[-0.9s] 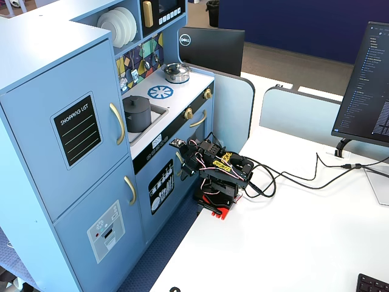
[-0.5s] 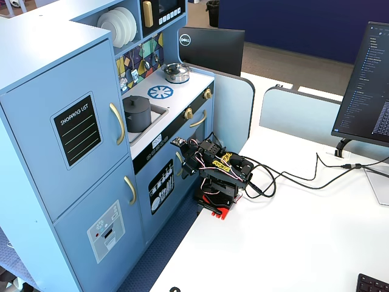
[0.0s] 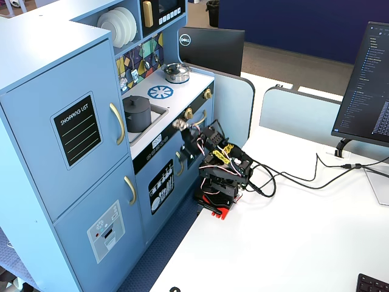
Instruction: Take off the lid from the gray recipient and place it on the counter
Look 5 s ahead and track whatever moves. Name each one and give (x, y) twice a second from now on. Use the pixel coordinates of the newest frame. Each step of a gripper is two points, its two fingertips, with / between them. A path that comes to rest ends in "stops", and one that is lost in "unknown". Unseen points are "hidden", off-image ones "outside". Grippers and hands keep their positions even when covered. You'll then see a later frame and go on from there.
gray round lid: (136, 104) (136, 104) (137, 104) (137, 104) (136, 104) (136, 104) (134, 99) (159, 82) (171, 93) (171, 99) (171, 100)
black robot gripper: (180, 162)/(179, 159) (154, 116)/(157, 113) (143, 112)/(151, 105) (134, 107)/(145, 98) (129, 106)/(140, 98) (126, 106)/(132, 99) (128, 97)/(131, 94) (155, 82)/(157, 78) (168, 91)/(171, 89) (167, 98)/(171, 96) (163, 101)/(170, 96)

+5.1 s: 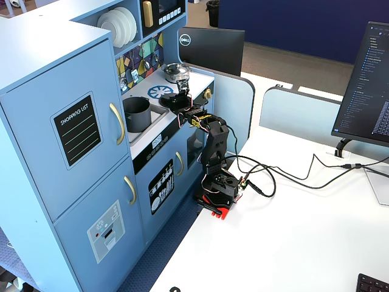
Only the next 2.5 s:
black robot gripper: (162, 102)/(170, 96) (167, 106)/(170, 100) (172, 133)/(173, 128) (177, 166)/(177, 163) (182, 179)/(180, 177) (182, 179)/(181, 177)

